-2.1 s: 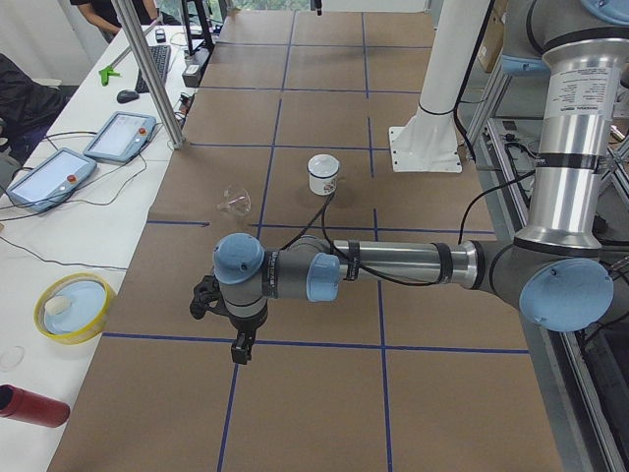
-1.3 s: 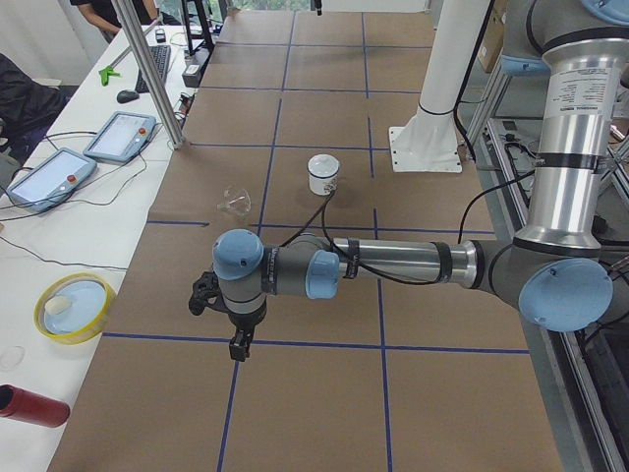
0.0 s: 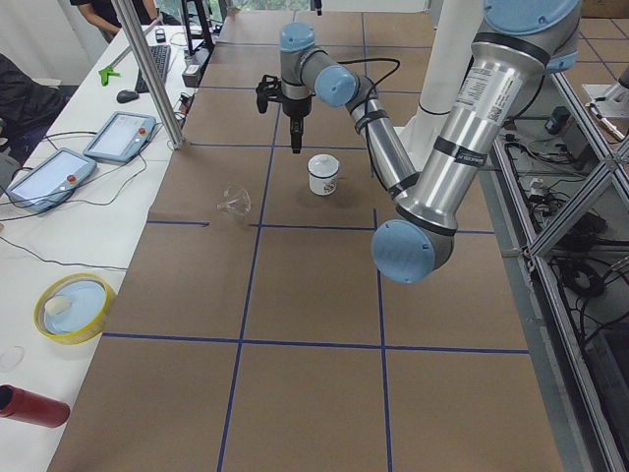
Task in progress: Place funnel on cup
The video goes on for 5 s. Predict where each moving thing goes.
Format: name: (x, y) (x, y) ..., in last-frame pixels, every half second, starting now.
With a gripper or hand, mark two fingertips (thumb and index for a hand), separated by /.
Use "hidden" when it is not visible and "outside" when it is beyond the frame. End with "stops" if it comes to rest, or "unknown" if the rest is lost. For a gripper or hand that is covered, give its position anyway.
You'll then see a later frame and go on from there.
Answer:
robot's left gripper: (297, 154)/(298, 132) (319, 147)/(317, 128) (317, 160)/(316, 141) (326, 166)/(325, 148) (326, 165)/(325, 149) (326, 166)/(325, 153) (325, 165)/(325, 154) (324, 166)/(323, 155) stops

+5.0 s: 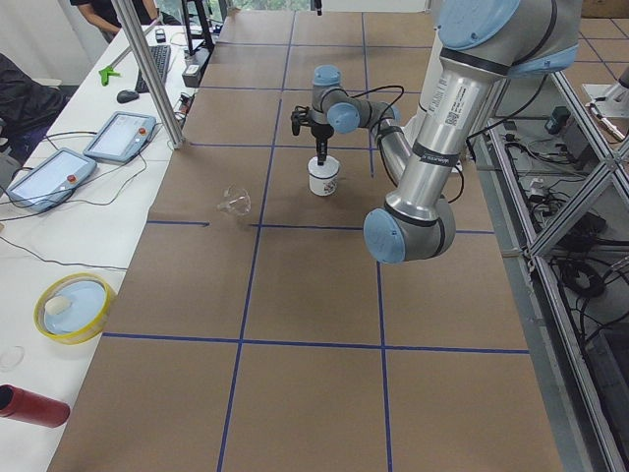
white round lid: (323, 165) (313, 161) (305, 161) (305, 178) (306, 195) (307, 202) (308, 207) stops
robot's left gripper: (321, 166)/(321, 158) (318, 160)/(318, 153) (298, 158)/(299, 151) (294, 181)/(294, 173) (302, 196)/(302, 188) (305, 206)/(305, 199) (305, 212)/(305, 200) (299, 201)/(297, 180) (278, 181)/(268, 160) (248, 189)/(232, 169) (242, 199)/(225, 180)

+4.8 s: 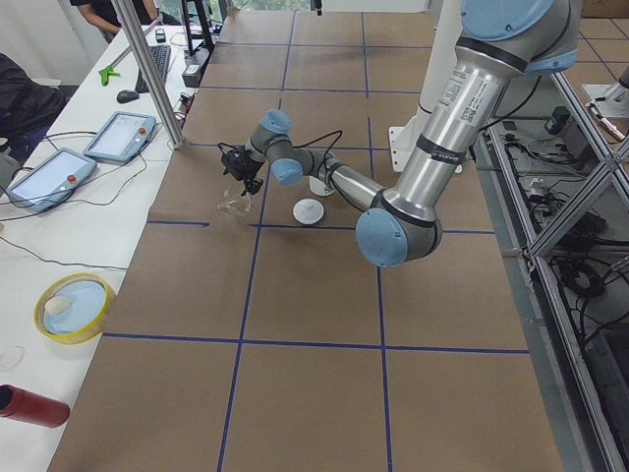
clear funnel: (235, 203) (235, 203) (237, 193) (239, 181) (246, 170) (283, 161) (321, 152) (327, 156) (325, 163) stops
human hand: outside (9, 99)/(10, 108) (8, 101)/(10, 109) (7, 103)/(10, 109) (6, 104)/(11, 110) (5, 103)/(9, 109) (4, 102)/(8, 107) (3, 100)/(7, 106) (6, 103)/(10, 109) (19, 114)/(23, 121) (29, 124)/(33, 131)
robot's left gripper: (244, 196)/(228, 176) (238, 202)/(223, 184) (231, 200)/(225, 192) (226, 180)/(224, 177) (238, 156)/(236, 153) (283, 141)/(282, 139) (324, 143)/(323, 142) (324, 147)/(323, 145) (320, 153)/(318, 150) (322, 153)/(313, 143) (307, 141)/(300, 127)

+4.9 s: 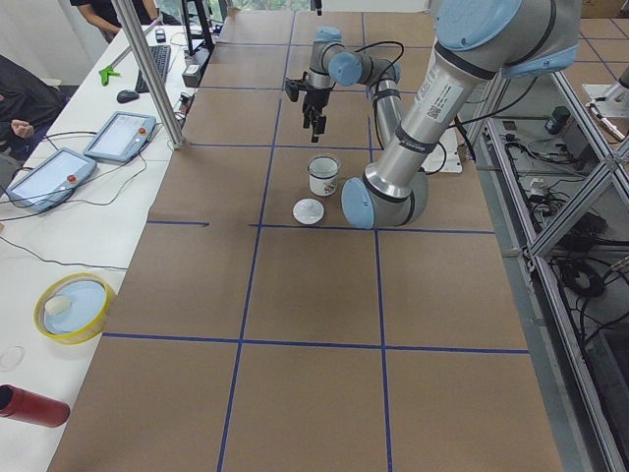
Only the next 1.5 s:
robot's left gripper: (314, 144)/(306, 131) (278, 148)/(276, 133) (236, 199)/(246, 180) (229, 285)/(243, 256)

